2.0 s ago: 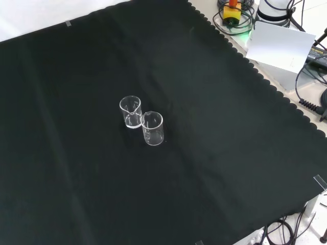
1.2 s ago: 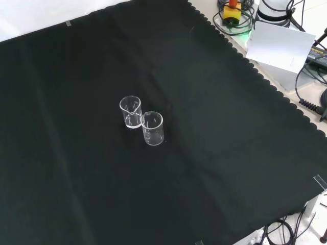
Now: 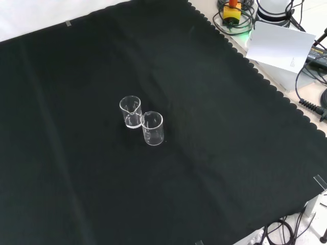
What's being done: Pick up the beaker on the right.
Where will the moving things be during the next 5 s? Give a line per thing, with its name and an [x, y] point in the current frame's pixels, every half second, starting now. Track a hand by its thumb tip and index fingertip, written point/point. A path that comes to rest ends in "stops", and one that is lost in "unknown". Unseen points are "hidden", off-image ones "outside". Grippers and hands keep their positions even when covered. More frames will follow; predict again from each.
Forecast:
white and black robot hand: outside outside [128, 34]/[89, 26] [128, 66]/[91, 64] [130, 75]/[93, 75] [135, 80]/[99, 82] [140, 84]/[104, 86] [140, 89]/[105, 93] [142, 93]/[107, 100] [146, 97]/[110, 105] [147, 101]/[111, 108]

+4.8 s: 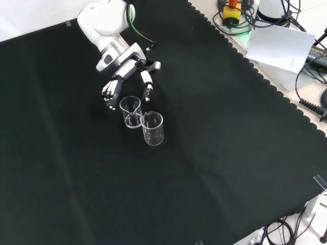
white and black robot hand: [147, 100]/[111, 107] [146, 103]/[110, 110] [146, 105]/[110, 111] [146, 106]/[111, 112] [146, 107]/[111, 112] [147, 109]/[112, 113] [146, 110]/[112, 114] [145, 111]/[111, 115] [146, 111]/[119, 116] stops

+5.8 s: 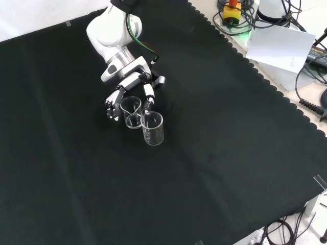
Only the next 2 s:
clear glass beaker: [132, 112] [133, 112] [133, 109] [130, 102] [127, 92]
white and black robot hand: [147, 112]/[117, 119] [147, 112]/[119, 118] [148, 111]/[122, 115] [145, 105]/[119, 107] [142, 96]/[116, 98]

